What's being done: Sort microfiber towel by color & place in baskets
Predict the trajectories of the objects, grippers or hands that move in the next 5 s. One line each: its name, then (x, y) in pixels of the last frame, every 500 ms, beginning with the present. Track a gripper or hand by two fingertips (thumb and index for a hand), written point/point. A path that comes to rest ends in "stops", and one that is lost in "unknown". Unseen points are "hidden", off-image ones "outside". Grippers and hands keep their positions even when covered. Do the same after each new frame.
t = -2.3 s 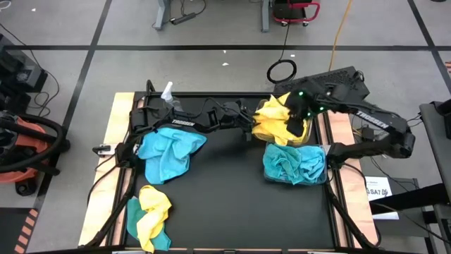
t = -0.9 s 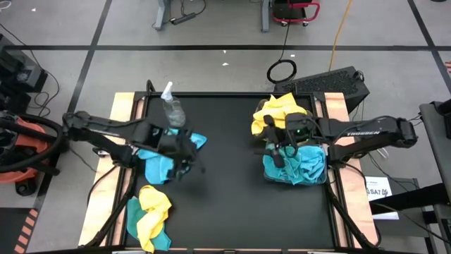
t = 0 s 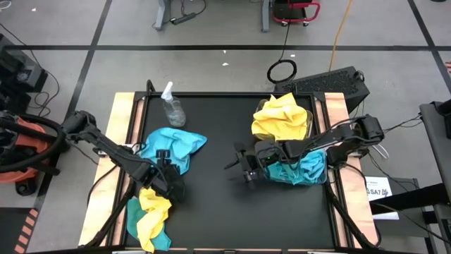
light blue towel: (169, 152) (170, 152) (171, 152) (173, 154) (184, 158) (201, 167) (207, 180) (208, 183) (213, 175) (226, 169) (248, 166)
robot's left gripper: (173, 166)/(173, 175) (173, 159)/(174, 168) (176, 155)/(178, 162) (178, 161)/(179, 162) (193, 163)/(193, 163) (207, 167)/(207, 167) (212, 177)/(212, 177) (211, 183)/(211, 183) (211, 181)/(210, 184) (215, 177)/(213, 183) (217, 176)/(215, 182)
robot's right gripper: (228, 179)/(224, 169) (226, 180)/(222, 169) (227, 184)/(223, 173) (227, 186)/(224, 175) (225, 180)/(222, 168) (219, 178)/(216, 161) (212, 182)/(208, 165) (204, 184)/(201, 174) (204, 178)/(204, 177) (228, 161)/(228, 161) (266, 156)/(266, 156)

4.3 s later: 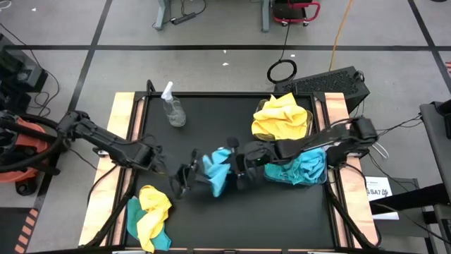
light blue towel: (218, 170) (240, 167) (261, 165) (283, 162) (288, 164) stops
hand on the left: outside outside outside outside (8, 87)/(4, 83) (24, 92)/(18, 94) outside outside outside outside outside
hand on the right: outside outside outside outside (56, 112)/(63, 116) (140, 25)/(143, 31) (192, 25)/(190, 34) outside outside outside outside
robot's left gripper: (212, 179)/(210, 185) (217, 177)/(215, 182) (218, 176)/(216, 181) (218, 176)/(216, 182) (219, 179)/(218, 184) (220, 179)/(219, 184) stops
robot's right gripper: (215, 167)/(215, 167) (250, 156)/(250, 156) (285, 155)/(285, 155) (283, 158)/(283, 158) (283, 163)/(283, 163) (282, 165)/(282, 163) (280, 165)/(281, 155) (284, 163)/(285, 152) (286, 162)/(286, 156) (281, 162)/(281, 162) (280, 165)/(280, 165)

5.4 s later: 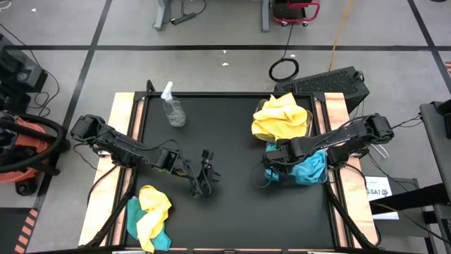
yellow towel: (153, 216) (153, 216) (153, 216) (153, 216) (153, 217) (153, 218) (156, 219) (183, 195) (192, 193) (201, 190) (209, 187)
robot's left gripper: (220, 176)/(219, 181) (219, 176)/(217, 181) (202, 174)/(200, 179) (167, 184)/(164, 198) (162, 195)/(160, 210) (160, 202)/(159, 209) (168, 207)/(168, 207) (189, 188)/(189, 188) (201, 173)/(201, 173) (205, 177)/(205, 178) (214, 183)/(214, 183)
robot's right gripper: (281, 167)/(281, 165) (284, 163)/(283, 153) (281, 160)/(279, 147) (267, 170)/(264, 158) (260, 179)/(257, 167) (261, 188)/(257, 176) (261, 190)/(256, 178) (243, 199)/(238, 186) (221, 191)/(218, 178) (211, 178)/(211, 165) (210, 181)/(208, 169)

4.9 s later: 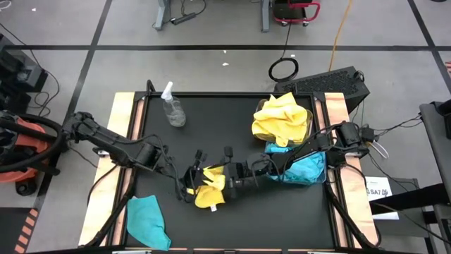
yellow towel: (209, 188) (209, 186) (214, 175) (239, 143) (268, 120) (277, 120) stops
robot's left gripper: (213, 183)/(213, 183) (217, 182)/(216, 183) (216, 176)/(212, 186) (206, 162)/(203, 177) (203, 166)/(201, 181) (205, 167)/(203, 182) (206, 169)/(205, 184) stops
robot's right gripper: (209, 181)/(208, 169) (210, 177)/(209, 173) (214, 167)/(214, 167) (238, 137)/(238, 137) (280, 108)/(280, 108) (295, 117)/(295, 117) (289, 127)/(289, 127) (289, 131)/(289, 131) (289, 132)/(291, 127) (288, 129)/(292, 121) (278, 130)/(280, 123)

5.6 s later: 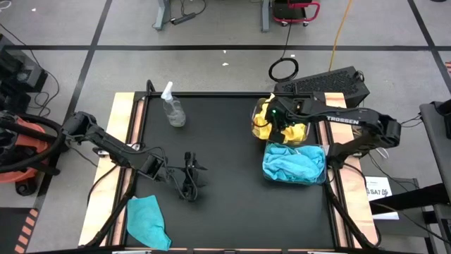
teal towel: (147, 223) (147, 223) (147, 223) (147, 223) (147, 223) (147, 223) (147, 223) (147, 223) (149, 224) (157, 217) (184, 190)
robot's left gripper: (207, 170)/(205, 185) (207, 170)/(205, 185) (207, 171)/(205, 186) (207, 171)/(205, 186) (201, 177)/(198, 192) (196, 185)/(192, 199) (170, 198)/(166, 212) (152, 213)/(150, 226) (152, 214)/(150, 228) (155, 214)/(154, 220) (180, 192)/(180, 192)
robot's right gripper: (273, 123)/(273, 123) (272, 129)/(272, 129) (275, 130)/(275, 129) (278, 126)/(280, 121) (287, 127)/(290, 121) (288, 125)/(292, 118) (287, 133)/(292, 121) (288, 129)/(294, 115) (287, 128)/(293, 114) (287, 129)/(292, 115) (283, 132)/(286, 118)

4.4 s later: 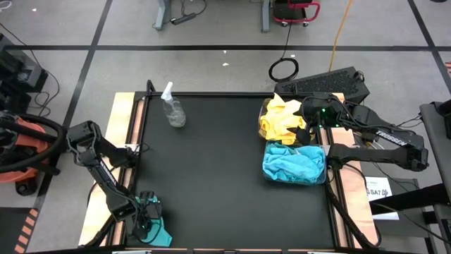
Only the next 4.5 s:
teal towel: (151, 223) (179, 196) (202, 172) (211, 164) (219, 155) (231, 150) (245, 150) (259, 149) (277, 151) (283, 157)
robot's left gripper: (154, 212)/(152, 222) (174, 201)/(174, 201) (202, 170)/(202, 170) (218, 150)/(218, 150) (224, 150)/(224, 151) (224, 158)/(224, 158) (225, 158)/(225, 160) (223, 155)/(221, 168) (221, 159)/(219, 172) (224, 163)/(221, 175)
robot's right gripper: (287, 129)/(292, 115) (284, 131)/(288, 116) (276, 138)/(276, 122) (249, 159)/(244, 140) (227, 158)/(226, 140) (222, 160)/(222, 143) (223, 154)/(223, 152) (246, 151)/(246, 151) (282, 142)/(282, 142) (278, 154)/(279, 154)

